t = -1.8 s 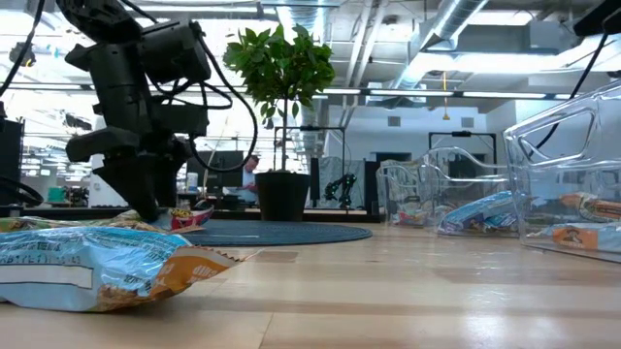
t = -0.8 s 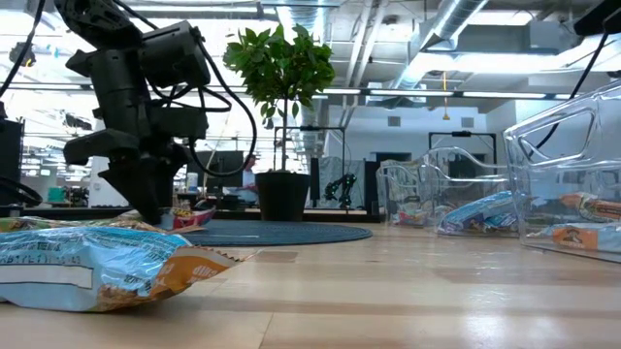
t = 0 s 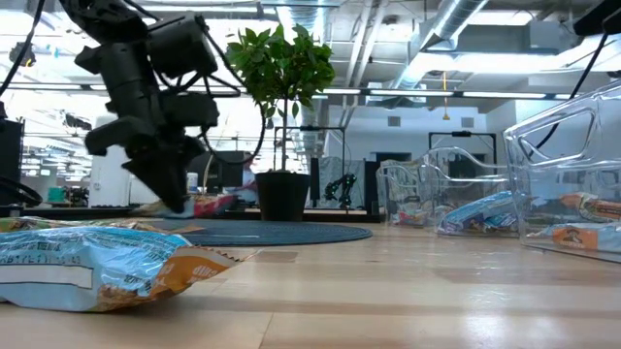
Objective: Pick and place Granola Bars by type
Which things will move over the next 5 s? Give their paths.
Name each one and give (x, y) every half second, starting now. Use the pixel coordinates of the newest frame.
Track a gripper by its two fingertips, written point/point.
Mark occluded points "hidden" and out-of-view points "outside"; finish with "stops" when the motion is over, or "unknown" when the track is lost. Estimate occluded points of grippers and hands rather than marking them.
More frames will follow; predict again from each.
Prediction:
red granola bar: (185, 207) (276, 134) (306, 85) (362, 102) (419, 119) (416, 158) (412, 196) (410, 210) stops
robot's left gripper: (184, 212)/(180, 212) (275, 141)/(274, 141) (307, 91)/(307, 90) (374, 88)/(375, 89) (419, 120)/(422, 121) (424, 145)/(427, 145) (411, 149)/(417, 151) (417, 128)/(425, 131) (352, 83)/(346, 75) (239, 112)/(220, 94) (195, 120)/(168, 104)
robot's right gripper: (612, 29)/(581, 31) (588, 39)/(564, 38) (562, 50)/(544, 46) (565, 52)/(546, 48) (573, 59)/(552, 55) (583, 64)/(559, 61) (583, 63)/(559, 61) (583, 63)/(559, 61) (582, 62)/(558, 60) (576, 59)/(553, 56) (526, 23)/(515, 19)

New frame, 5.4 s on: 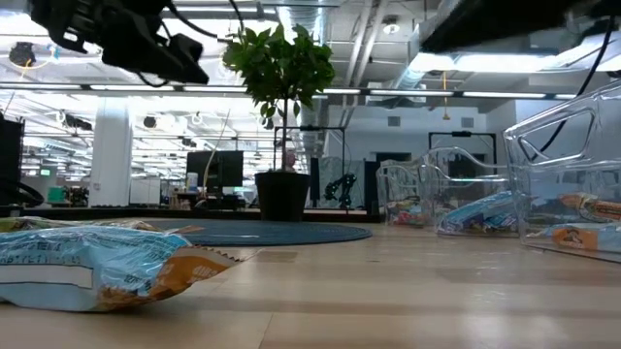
green and orange granola bar: (82, 233) (82, 233) (82, 233) (82, 233) (82, 233) (75, 231) (68, 230) (70, 226) (115, 188) (94, 217) (85, 226)
blue and orange granola bar: (95, 269) (95, 269) (95, 269) (95, 269) (95, 269) (94, 269) (92, 269) (80, 273) stops
robot's left gripper: (207, 82)/(186, 76) (186, 77)/(164, 69) (166, 81)/(143, 74) (171, 89)/(157, 88) stops
robot's right gripper: (433, 51)/(422, 49) outside outside/(154, 13) (7, 100)/(50, 121) (71, 161)/(102, 172) (100, 196)/(125, 200) (132, 226)/(152, 226) (137, 232)/(153, 233) (188, 260)/(195, 258) (198, 263)/(200, 262) (199, 255)/(199, 255)

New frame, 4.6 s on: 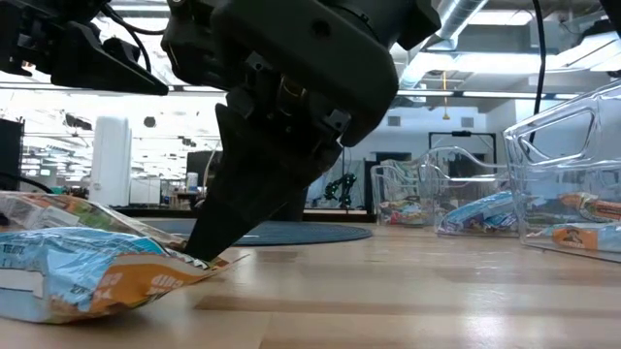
green and orange granola bar: (85, 226) (89, 221) (120, 198) (202, 178) (303, 198) (316, 211) (328, 225) (340, 237) stops
robot's right gripper: (200, 263)/(200, 263) (196, 242)/(196, 242) (182, 163)/(182, 163) (240, 105)/(240, 105) (349, 144)/(349, 144) (411, 216)/(411, 216) (406, 241)/(404, 232) (410, 241)/(402, 218) (352, 186)/(351, 174) (301, 219)/(324, 206) (338, 262)/(352, 244)

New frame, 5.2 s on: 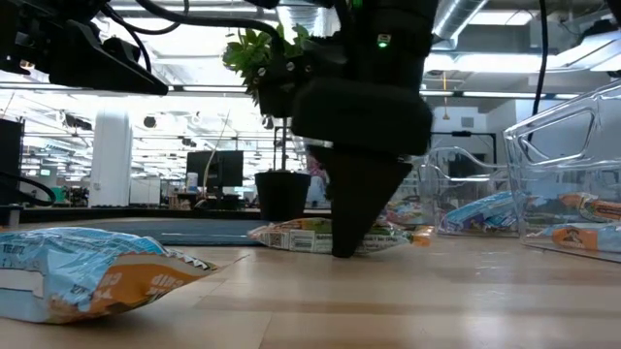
green and orange granola bar: (336, 236) (355, 190) (375, 145) (438, 91) hidden (572, 24) (588, 67) (613, 138) (604, 205) stops
robot's left gripper: (167, 89)/(152, 88) (167, 89)/(152, 88) (167, 89)/(152, 88) (167, 89)/(152, 88) (168, 85)/(154, 85) (168, 85)/(152, 83) (164, 85)/(147, 82) (164, 86)/(147, 82) (154, 77)/(127, 71) (131, 26)/(79, 6) (143, 58)/(76, 32)
robot's right gripper: (355, 265)/(360, 245) (371, 263)/(368, 256) (376, 209)/(373, 204) (461, 112)/(457, 110) (548, 25)/(540, 28) outside/(541, 0) outside outside outside outside outside

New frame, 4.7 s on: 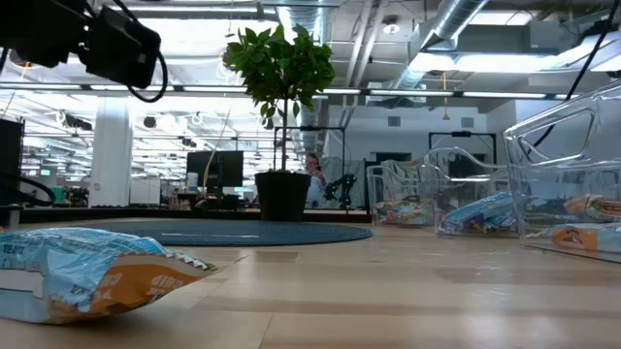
blue and orange granola bar: (80, 274) (80, 274) (80, 274) (80, 274) (80, 274) (80, 274) (97, 268) (186, 236) (279, 191) (376, 126) (473, 61)
robot's left gripper: (137, 46)/(84, 25) (144, 59)/(60, 30) (128, 134)/(41, 117) (110, 150)/(12, 137) (82, 193)/outside (82, 235)/outside (118, 290)/outside (172, 258)/(144, 271) (281, 213)/(278, 220) (373, 136)/(376, 138) (460, 55)/(466, 51)

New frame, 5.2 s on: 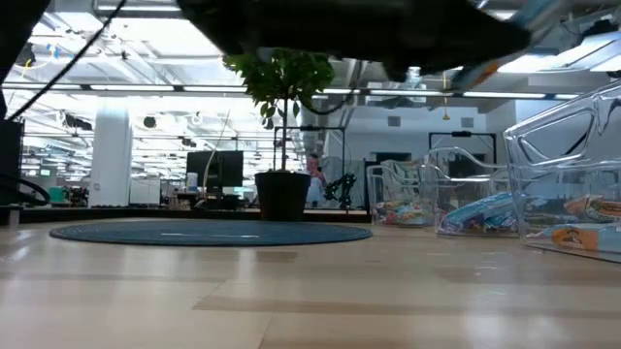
blue and orange granola bar: (512, 35) (577, 74) (594, 230) stops
robot's left gripper: (515, 42)/(524, 37) outside outside outside outside (216, 10)/(205, 2) (181, 5)/outside (186, 44)/(172, 36) (173, 62)/(160, 51) (169, 61)/(155, 49) (168, 72)/(153, 63)
robot's right gripper: outside outside outside outside outside (512, 25)/(504, 32) outside/(516, 5) (502, 7)/(489, 18) (505, 21)/(494, 30) (516, 21)/(501, 32) (506, 48)/(493, 57)

